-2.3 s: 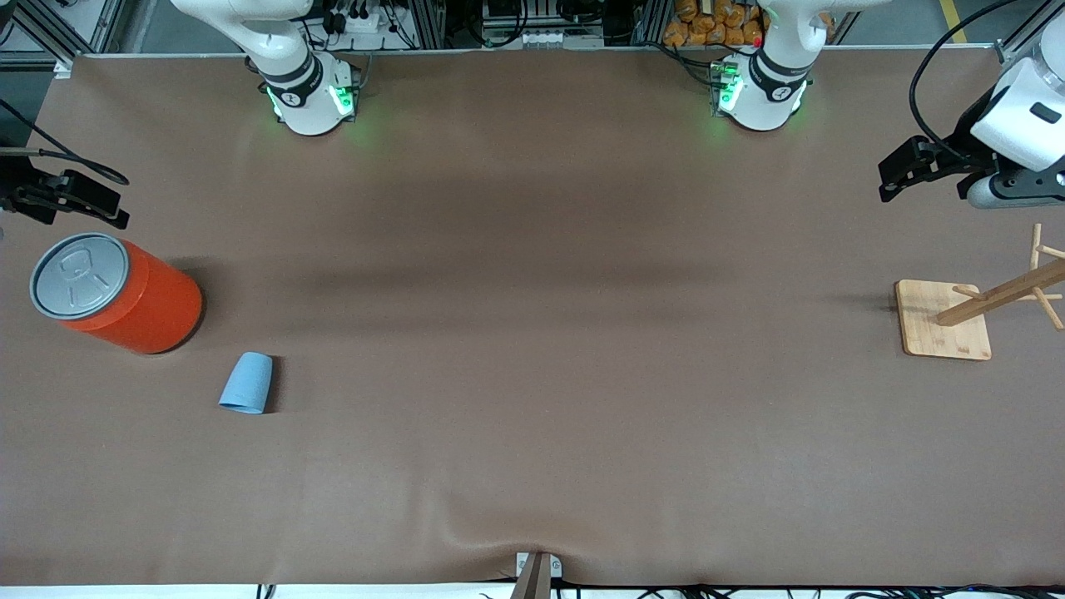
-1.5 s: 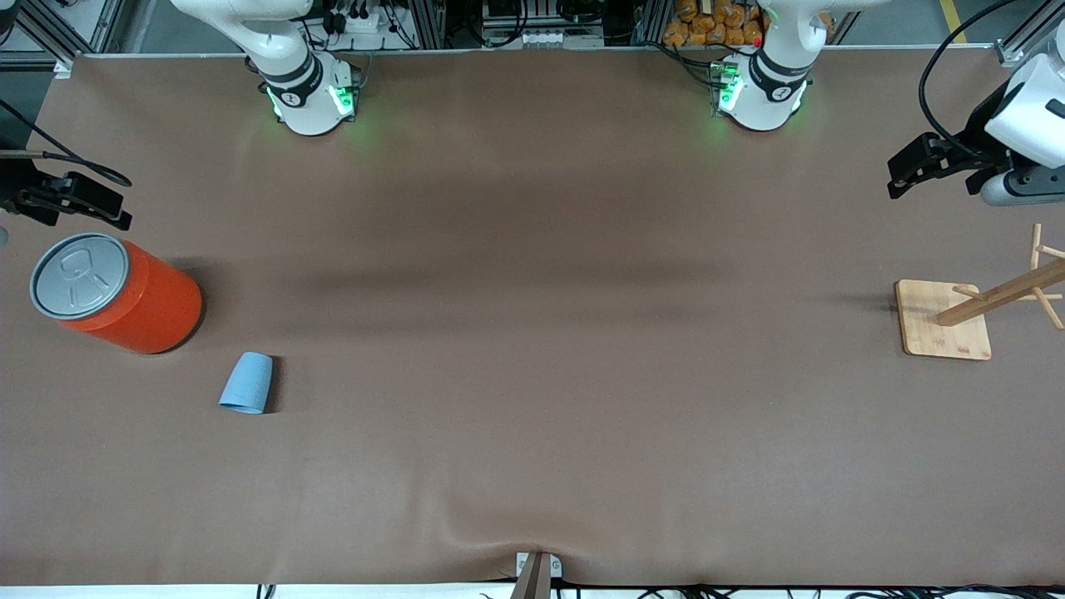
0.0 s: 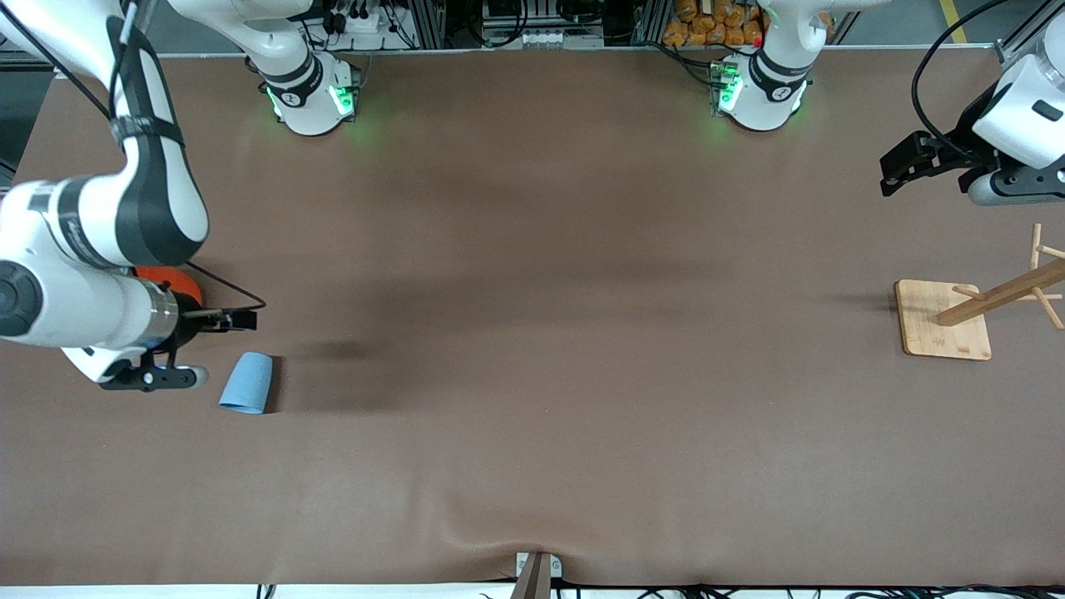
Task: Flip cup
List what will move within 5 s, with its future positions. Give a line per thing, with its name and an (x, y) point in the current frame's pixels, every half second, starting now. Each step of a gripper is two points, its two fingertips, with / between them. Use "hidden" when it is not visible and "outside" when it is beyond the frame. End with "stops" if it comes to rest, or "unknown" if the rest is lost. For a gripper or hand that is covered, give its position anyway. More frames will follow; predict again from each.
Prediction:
light blue cup: (248, 384) (248, 384) (248, 384) (248, 384) (251, 384) (254, 384) (256, 383) (258, 381) (272, 388) (294, 393) (343, 382)
robot's left gripper: (886, 191)/(957, 187) (884, 190)/(955, 187) (884, 191)/(955, 187) (883, 191)/(954, 187) (883, 191)/(954, 188) (882, 193)/(952, 189) (881, 193)/(952, 190) (881, 193)/(952, 190) (882, 194)/(953, 191) (877, 195)/(947, 192) (863, 207)/(930, 205)
robot's right gripper: (198, 325)/(252, 323) (208, 365)/(255, 367) (214, 374)/(259, 378) (228, 373)/(271, 375) (240, 379)/(281, 382) (245, 381)/(278, 383) (246, 380)/(279, 381) (247, 380)/(280, 373) (255, 387)/(286, 370) (277, 397)/(304, 370) (322, 393)/(345, 361)

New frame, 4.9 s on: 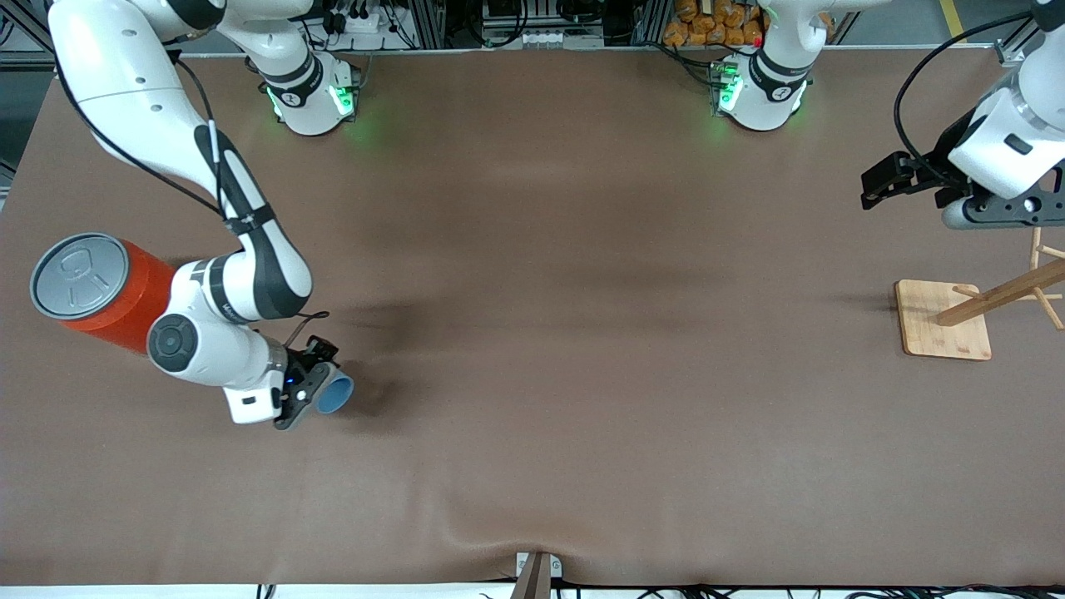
light blue cup: (326, 388) (408, 362) (490, 336) (509, 330) (520, 328) (515, 338) stops
robot's left gripper: (866, 203)/(934, 201) (848, 218)/(914, 218) (830, 238)/(895, 239) (789, 249)/(847, 253) (730, 261)/(774, 261) (689, 280)/(720, 275) (638, 308)/(660, 303) (597, 323)/(617, 319) (577, 337)/(593, 334) (547, 333)/(560, 331) (534, 327)/(546, 326)
robot's right gripper: (310, 395)/(333, 364) (390, 384)/(408, 348) (475, 357)/(483, 320) (512, 344)/(515, 309) (516, 344)/(516, 311) (514, 356)/(515, 319) (516, 359)/(516, 319) (514, 359)/(515, 318) (510, 357)/(513, 314) (476, 367)/(493, 322) (410, 387)/(445, 345)

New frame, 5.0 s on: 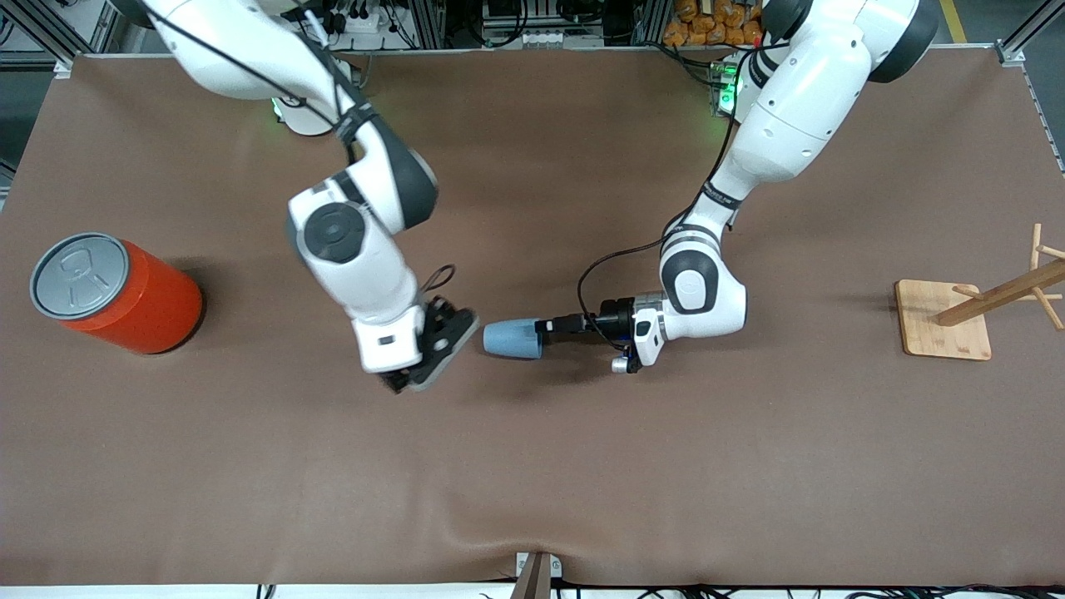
light blue cup: (513, 339) (513, 339) (513, 339) (525, 354) (539, 371) (600, 367) (746, 342) (775, 335) (785, 332) (792, 329) (793, 328)
robot's left gripper: (534, 327)/(547, 326) (524, 329)/(536, 328) (521, 336)/(532, 335) (519, 341)/(520, 341) (547, 369)/(548, 370) (603, 368)/(604, 368) (739, 340)/(741, 340) (794, 335)/(796, 335) (792, 332)/(794, 332) (780, 332)/(796, 331) (798, 340)/(846, 336)
robot's right gripper: (416, 383)/(451, 342) (317, 416)/(364, 378) (252, 390)/(305, 356) (167, 326)/(227, 295) (58, 238)/(126, 219) (29, 202)/(102, 193) (21, 202)/(96, 193) (15, 202)/(87, 197) (18, 194)/(87, 197) (28, 190)/(97, 196) (27, 190)/(96, 196)

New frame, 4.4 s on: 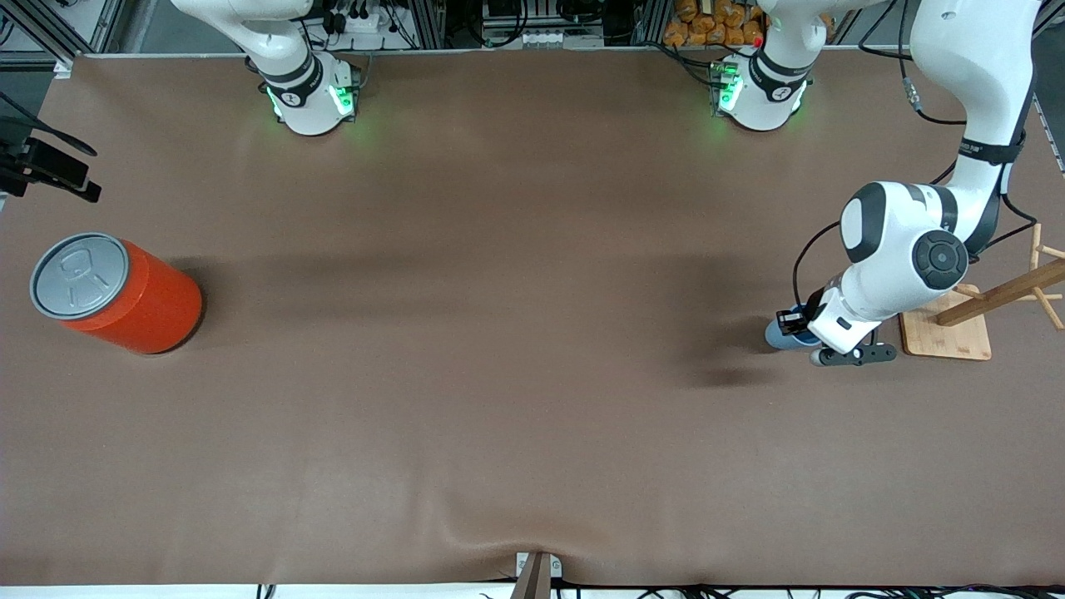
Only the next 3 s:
robot's left gripper: (784, 331)/(792, 330) (787, 341)/(827, 338) (848, 305)/(906, 300) (884, 228)/(951, 223) (881, 210)/(950, 205) (891, 205)/(961, 201) (907, 185)/(979, 180)

